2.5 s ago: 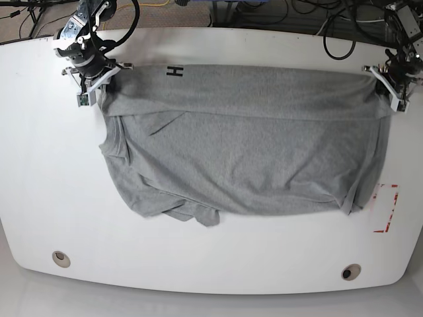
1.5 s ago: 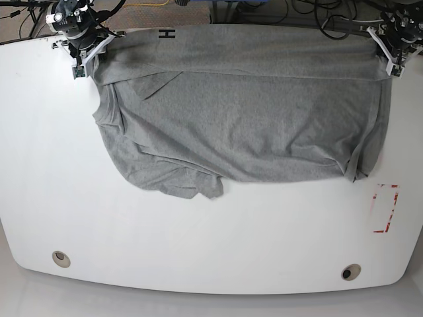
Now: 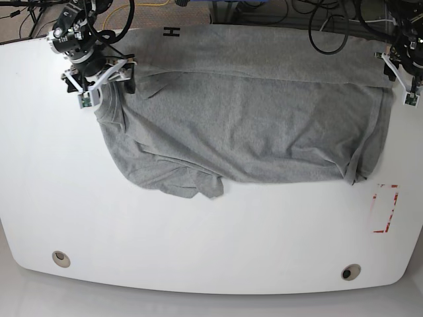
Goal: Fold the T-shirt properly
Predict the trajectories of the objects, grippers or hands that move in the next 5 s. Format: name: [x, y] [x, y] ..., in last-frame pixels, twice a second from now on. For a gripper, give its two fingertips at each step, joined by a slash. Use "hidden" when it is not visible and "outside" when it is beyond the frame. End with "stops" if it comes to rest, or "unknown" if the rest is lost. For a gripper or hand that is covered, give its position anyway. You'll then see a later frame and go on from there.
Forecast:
robot's left gripper: [411, 89]/[393, 84] [411, 97]/[393, 92] [411, 96]/[393, 91] [411, 96]/[393, 91] [404, 98]/[386, 92] [397, 99]/[379, 93] [398, 99]/[380, 92] [398, 99]/[380, 92] [398, 99]/[380, 92] [398, 99]/[380, 92] [404, 124]/[386, 119]
robot's right gripper: [134, 94]/[104, 98] [149, 93]/[120, 98] [155, 89]/[133, 94] [146, 91]/[142, 92] [141, 98]/[141, 98] [147, 118]/[147, 118] [146, 134]/[146, 134] [165, 140]/[164, 141] [165, 152]/[165, 152] [179, 141]/[147, 151] [137, 146]/[106, 151]

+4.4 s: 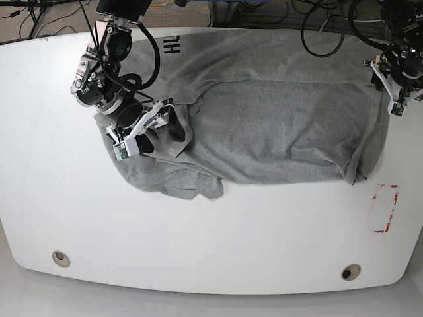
robot's left gripper: [398, 99]/[380, 92] [402, 119]/[384, 113] [412, 153]/[392, 148] [417, 160]/[398, 156] [422, 165]/[404, 163] [396, 177]/[379, 174] [353, 184]/[337, 180] [347, 180]/[331, 176] [363, 183]/[347, 179] [360, 182]/[345, 178] [357, 174]/[344, 171]
robot's right gripper: [179, 142]/[153, 151] [141, 143]/[110, 148] [129, 172]/[99, 174] [137, 176]/[110, 176] [146, 172]/[128, 172] [137, 168]/[135, 168] stops

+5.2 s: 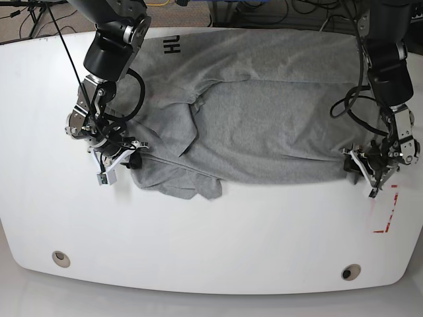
grey T-shirt: [244, 110] [247, 112] [252, 115] [252, 117] [243, 120] [242, 120] [242, 120] [242, 120] [242, 120] [242, 121] [244, 125]
robot's left gripper: [359, 175]/[347, 171] [356, 176]/[355, 176] [377, 185]/[376, 184] [388, 180]/[385, 180] [400, 182]/[396, 181] [397, 185]/[393, 184] [389, 196]/[373, 194] [375, 196]/[358, 195] [356, 189]/[339, 187] [349, 190]/[348, 190] [367, 200]/[366, 199]
robot's right gripper: [137, 166]/[136, 166] [137, 166]/[136, 166] [136, 166]/[135, 166] [131, 169]/[129, 169] [123, 172]/[121, 172] [123, 172]/[122, 172] [124, 172]/[123, 172] [125, 171]/[124, 171] [125, 171]/[124, 171] [125, 171]/[124, 171] [121, 177]/[120, 177]

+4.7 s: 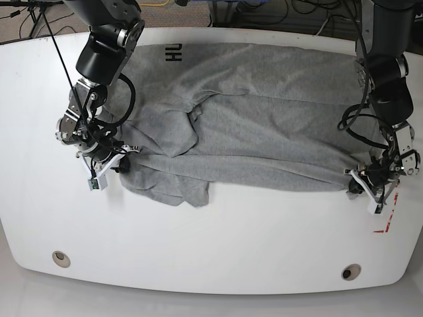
grey T-shirt: [243, 121] [245, 128] [242, 133] [246, 125] [252, 124] [254, 124] [254, 124] [254, 125] [254, 127] [254, 129] [250, 133]
robot's left gripper: [353, 193]/[352, 193] [375, 198]/[374, 198] [388, 196]/[387, 195] [397, 174]/[396, 173] [394, 154]/[393, 153] [390, 153]/[389, 153] [390, 153]/[389, 153] [390, 154]/[388, 153] [390, 153]/[389, 153] [390, 154]/[388, 153] [392, 167]/[390, 166]
robot's right gripper: [125, 171]/[124, 171] [117, 181]/[116, 181] [105, 188]/[103, 188] [104, 168]/[102, 169] [105, 153]/[103, 153] [138, 186]/[114, 188] [167, 212]/[146, 210] [185, 195]/[166, 195] [187, 190]/[185, 190] [169, 201]/[167, 201] [145, 197]/[144, 197]

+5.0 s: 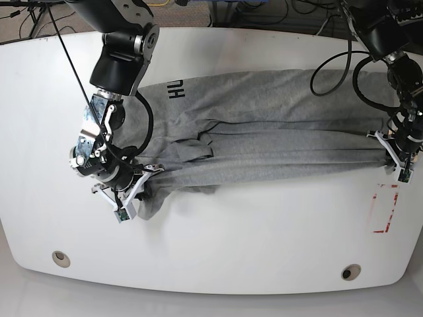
grey T-shirt: [250, 133] [246, 133] [247, 135] [249, 137] [249, 137] [249, 137] [249, 137] [249, 138] [250, 139] [254, 144] [257, 140]
robot's left gripper: [392, 167]/[390, 166] [393, 172]/[392, 171] [395, 180]/[394, 180] [390, 185]/[389, 184] [390, 184]/[389, 184] [390, 184]/[389, 183] [390, 183]/[389, 183] [390, 183]/[389, 183] [390, 185]/[389, 185] [399, 191]/[398, 191] [408, 181]/[407, 181]
robot's right gripper: [146, 197]/[145, 197] [134, 192]/[132, 192] [143, 204]/[141, 204] [151, 200]/[145, 200] [157, 212]/[132, 211] [161, 226]/[137, 224] [170, 217]/[145, 217] [158, 217]/[157, 217] [157, 224]/[157, 224] [154, 227]/[153, 227] [146, 207]/[145, 207]

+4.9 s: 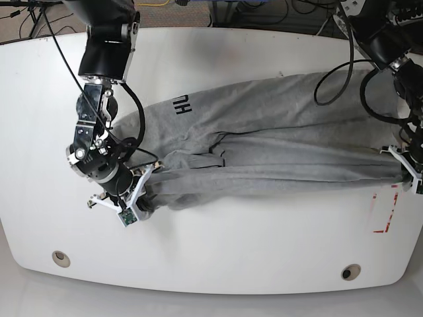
grey T-shirt: [256, 141] [261, 130] [263, 121] [259, 118] [258, 118] [256, 118] [246, 125] [229, 129] [229, 133] stops
robot's left gripper: [407, 184]/[406, 184] [415, 159]/[414, 159] [409, 124]/[408, 124] [401, 109]/[392, 106] [407, 120]/[389, 113] [401, 115]/[383, 110] [386, 120]/[369, 115] [361, 141]/[344, 133] [366, 155]/[349, 147] [368, 178]/[350, 170] [369, 173]/[352, 165]
robot's right gripper: [146, 209]/[146, 209] [138, 180]/[137, 180] [137, 148]/[136, 149] [144, 135]/[131, 139] [158, 145]/[131, 153] [178, 148]/[167, 151] [146, 141]/[141, 141] [113, 139]/[108, 138] [121, 159]/[102, 158] [153, 184]/[127, 185] [169, 188]/[144, 190]

